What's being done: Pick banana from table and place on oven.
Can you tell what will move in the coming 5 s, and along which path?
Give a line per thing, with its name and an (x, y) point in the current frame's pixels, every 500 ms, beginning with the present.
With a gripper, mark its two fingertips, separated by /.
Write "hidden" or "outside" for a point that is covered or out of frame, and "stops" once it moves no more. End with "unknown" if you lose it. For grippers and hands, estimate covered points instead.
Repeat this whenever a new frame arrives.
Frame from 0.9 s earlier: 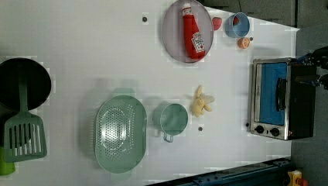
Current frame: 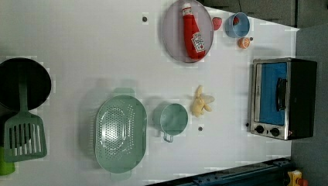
peeled toy banana: (201, 102) (201, 102) (201, 102) (201, 102) (201, 100) (200, 99) (245, 91) (305, 91) (326, 103) (326, 100) (326, 98)
black robot gripper: outside (254, 94)/(267, 113) (225, 93)/(239, 108) (210, 87)/(223, 101) (203, 96)/(212, 105) (195, 105)/(202, 109) (234, 98)/(241, 105) (292, 100)/(300, 108) (318, 106)/(324, 113) (321, 103)/(326, 109) (320, 103)/(326, 108)

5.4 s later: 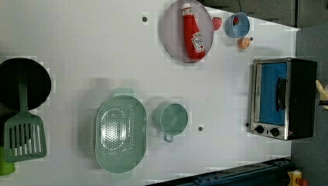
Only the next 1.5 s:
peeled toy banana: (325, 96) (319, 93) (312, 90) (306, 87)

